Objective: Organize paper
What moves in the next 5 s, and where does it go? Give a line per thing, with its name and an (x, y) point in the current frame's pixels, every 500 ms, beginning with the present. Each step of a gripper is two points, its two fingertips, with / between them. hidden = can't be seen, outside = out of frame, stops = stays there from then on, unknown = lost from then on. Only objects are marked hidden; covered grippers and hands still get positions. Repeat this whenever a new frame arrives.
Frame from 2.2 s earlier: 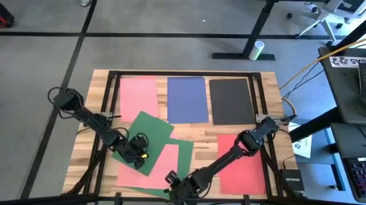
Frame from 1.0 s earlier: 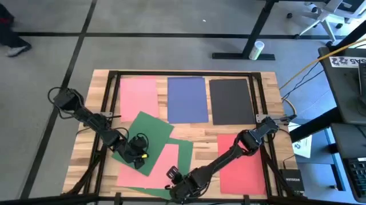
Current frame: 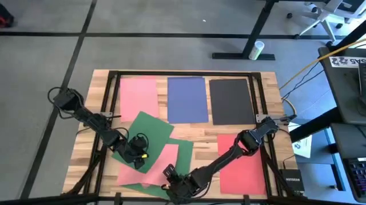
right gripper: (166, 186)/(168, 177) (167, 183)/(170, 175) (165, 176)/(169, 170) (162, 171)/(163, 166) (160, 174)/(160, 170) (160, 176)/(161, 172) (164, 179)/(165, 174) (164, 181)/(166, 176) (165, 183)/(166, 178) (165, 182)/(166, 179) (167, 180)/(168, 178)

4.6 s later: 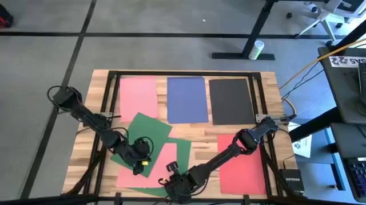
pink paper sheet: (147, 165) (150, 164) (153, 164) (157, 165) (162, 168) (167, 175) (170, 179) stops
green paper sheet: (142, 144) (144, 145) (146, 146) (148, 148) (149, 151) stops
left gripper: (143, 161)/(140, 159) (143, 161)/(140, 160) (143, 162)/(140, 161) (143, 164)/(140, 163) (143, 167)/(140, 166) stops
right gripper: (165, 182)/(166, 179) (168, 180)/(169, 177) (170, 177)/(171, 175) (174, 172)/(175, 171) (177, 166)/(177, 165) (178, 158)/(179, 157) (182, 161)/(181, 152) (188, 175)/(187, 165) (192, 187)/(191, 177) (193, 193)/(192, 183) (193, 197)/(191, 188)

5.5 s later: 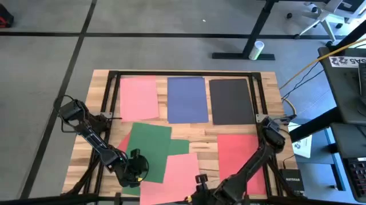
pink paper sheet: (170, 179) (170, 179) (170, 179) (169, 178) (169, 176) (169, 173) (166, 165) (159, 142) (152, 120) (159, 110) (169, 102)
left gripper: (141, 169)/(138, 167) (142, 169)/(139, 168) (142, 170)/(139, 168) (142, 171)/(139, 170) (145, 175)/(143, 173) (146, 179)/(145, 177) (143, 179)/(142, 177) (143, 180)/(142, 179) (143, 182)/(142, 180) (146, 179)/(145, 177) (149, 175)/(148, 174)
right gripper: (192, 202)/(191, 192) (192, 200)/(191, 191) (192, 199)/(191, 189) (191, 194)/(191, 185) (191, 184)/(191, 180) (190, 168)/(190, 165) (182, 148)/(182, 145) (171, 123)/(171, 121) (160, 99)/(160, 97) (164, 90)/(165, 88) (173, 85)/(174, 83)

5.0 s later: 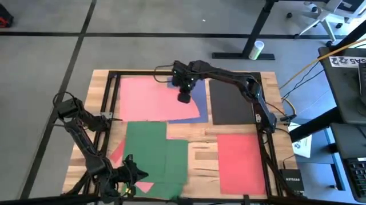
pink paper sheet: (169, 102) (165, 121) (162, 124) (160, 119) (160, 133) (161, 140) stops
green paper sheet: (144, 151) (137, 161) (136, 163) (136, 163) (136, 163) (136, 163) (136, 163) (136, 163) (136, 162) stops
left gripper: (149, 175)/(148, 174) (149, 175)/(148, 174) (149, 175)/(148, 174) (149, 175)/(148, 174) (148, 176)/(147, 174) (148, 174)/(147, 172) (138, 169)/(136, 167) (126, 163)/(123, 161) (122, 159)/(119, 158) stops
right gripper: (173, 85)/(174, 83) (173, 95)/(172, 88) (169, 95)/(169, 87) (164, 90)/(167, 85) (168, 90)/(170, 81) (176, 102)/(173, 89) (180, 113)/(175, 100) (180, 117)/(176, 105) (181, 118)/(177, 106) (182, 119)/(179, 108) (184, 121)/(180, 111)

